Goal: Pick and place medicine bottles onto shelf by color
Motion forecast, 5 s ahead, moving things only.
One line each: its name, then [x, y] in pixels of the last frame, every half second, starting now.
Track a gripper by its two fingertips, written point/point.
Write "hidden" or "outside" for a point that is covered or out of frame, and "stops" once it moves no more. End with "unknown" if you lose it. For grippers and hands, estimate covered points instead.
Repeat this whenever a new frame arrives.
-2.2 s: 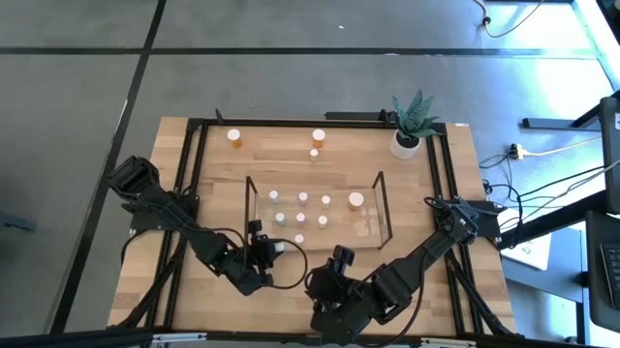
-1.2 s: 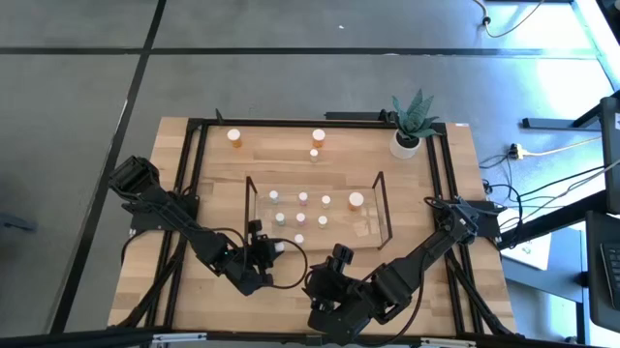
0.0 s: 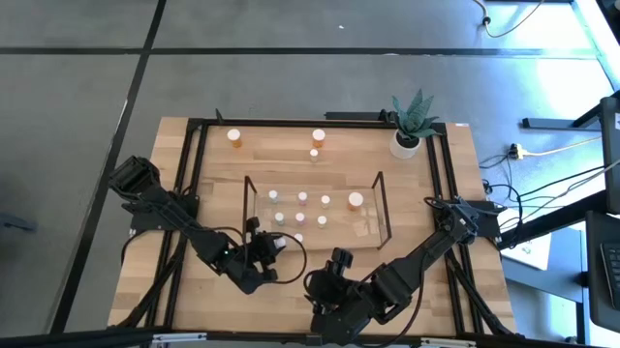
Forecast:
robot's left gripper: [283, 239]/[286, 246] [282, 238]/[285, 245] [281, 236]/[285, 247] [282, 234]/[287, 248] [285, 235]/[290, 249] [279, 225]/[285, 240] [255, 185]/[263, 200] [230, 154]/[240, 165] [225, 142]/[236, 151] [219, 142]/[231, 152] [216, 148]/[227, 158]
robot's right gripper: [306, 296]/[312, 275] [307, 299]/[313, 279] [307, 299]/[313, 279] [307, 299]/[313, 279] [307, 299]/[313, 279] [307, 299]/[313, 279] [306, 300]/[312, 279] [305, 299]/[309, 277] [301, 291]/[303, 270] [301, 221]/[307, 205] [298, 175]/[310, 166]

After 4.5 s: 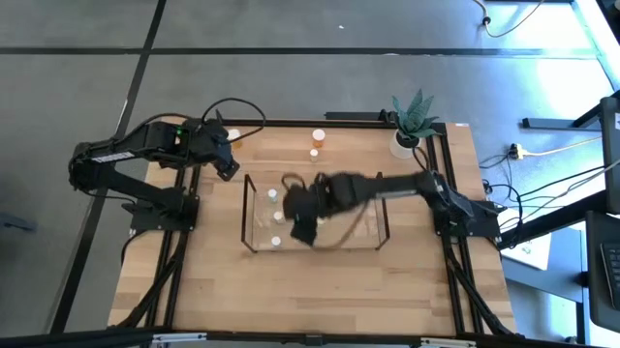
robot's right gripper: [301, 221]/[307, 205] [298, 175]/[310, 166] [295, 149]/[309, 145] [300, 156]/[313, 151] [304, 158]/[317, 153] [306, 158]/[319, 153] [308, 156]/[321, 151] [307, 159]/[319, 153] [310, 157]/[317, 154] [309, 155]/[316, 152] [307, 161]/[313, 157]

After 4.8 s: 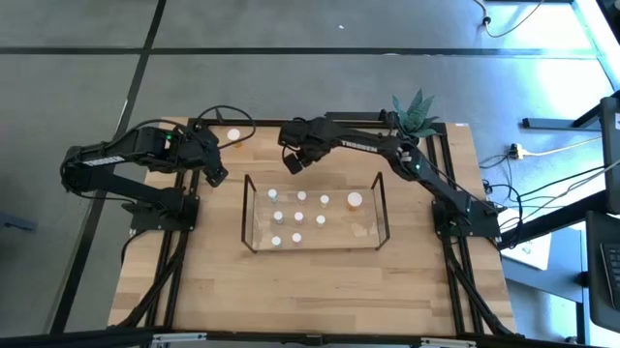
robot's right gripper: [308, 160]/[313, 156] [310, 179]/[316, 173] [319, 236]/[322, 227] [317, 252]/[320, 244] [311, 258]/[314, 250] [319, 254]/[322, 245] [317, 248]/[320, 240] [327, 238]/[329, 229] [326, 247]/[329, 239] [319, 248]/[322, 241] [319, 245]/[321, 237]

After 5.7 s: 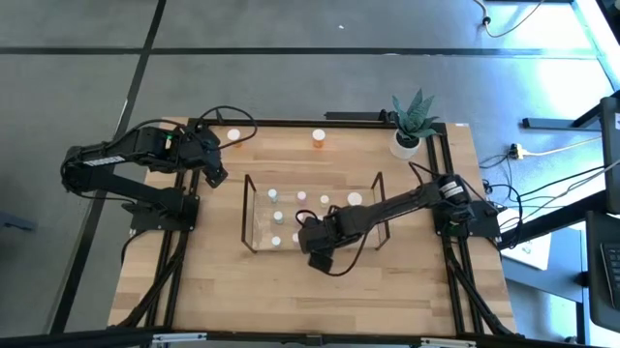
robot's left gripper: [211, 148]/[221, 159] [211, 148]/[221, 159] [212, 152]/[222, 162] [213, 144]/[224, 154] [228, 131]/[238, 139] [227, 130]/[237, 136] [226, 130]/[237, 136] [225, 131]/[236, 137] [226, 131]/[236, 137] [229, 131]/[241, 136] [221, 131]/[241, 140]
robot's right gripper: [320, 246]/[323, 237] [319, 249]/[324, 234] [316, 239]/[322, 224] [313, 216]/[321, 201] [315, 200]/[323, 183] [327, 172]/[332, 156] [328, 152]/[335, 137] [320, 147]/[329, 134] [309, 142]/[319, 129] [304, 139]/[314, 126] [304, 139]/[314, 126]

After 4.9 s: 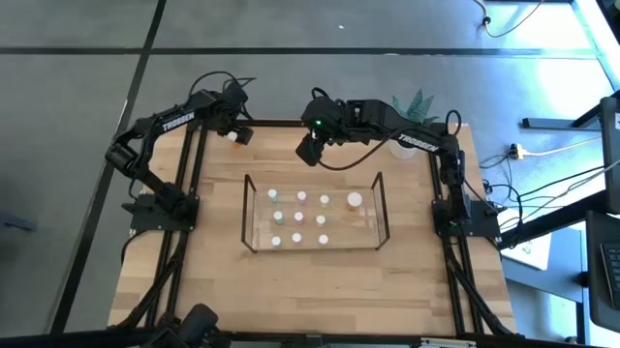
robot's left gripper: [221, 129]/[241, 138] [226, 129]/[245, 139] [228, 131]/[246, 140] [227, 130]/[246, 139] [228, 132]/[246, 141] [227, 131]/[242, 138] [230, 132]/[240, 137] [230, 134]/[238, 139] [223, 128]/[233, 134] [223, 131]/[232, 138] [218, 151]/[226, 158]
robot's right gripper: [304, 139]/[314, 126] [304, 139]/[314, 126] [303, 139]/[314, 126] [303, 139]/[314, 126] [303, 139]/[314, 126] [303, 139]/[314, 126] [303, 139]/[314, 126] [303, 139]/[313, 126] [300, 139]/[308, 125] [300, 175]/[302, 158] [333, 180]/[336, 161]

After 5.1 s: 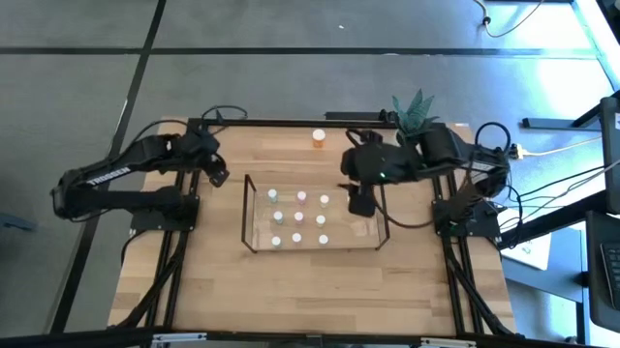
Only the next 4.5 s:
orange pill bottle with white cap: hidden hidden [220, 215] [223, 247] [232, 278] [240, 294] hidden hidden hidden hidden
robot's left gripper: [215, 156]/[223, 164] [218, 178]/[225, 187] [218, 205]/[223, 215] [219, 243]/[222, 255] [234, 275]/[235, 288] [248, 284]/[246, 297] [246, 278]/[245, 292] [259, 290]/[256, 304] [277, 278]/[274, 292] [286, 275]/[284, 288]
robot's right gripper: [337, 184]/[341, 164] [343, 202]/[345, 181] [345, 209]/[346, 188] [350, 232]/[349, 210] [347, 228]/[348, 205] stops

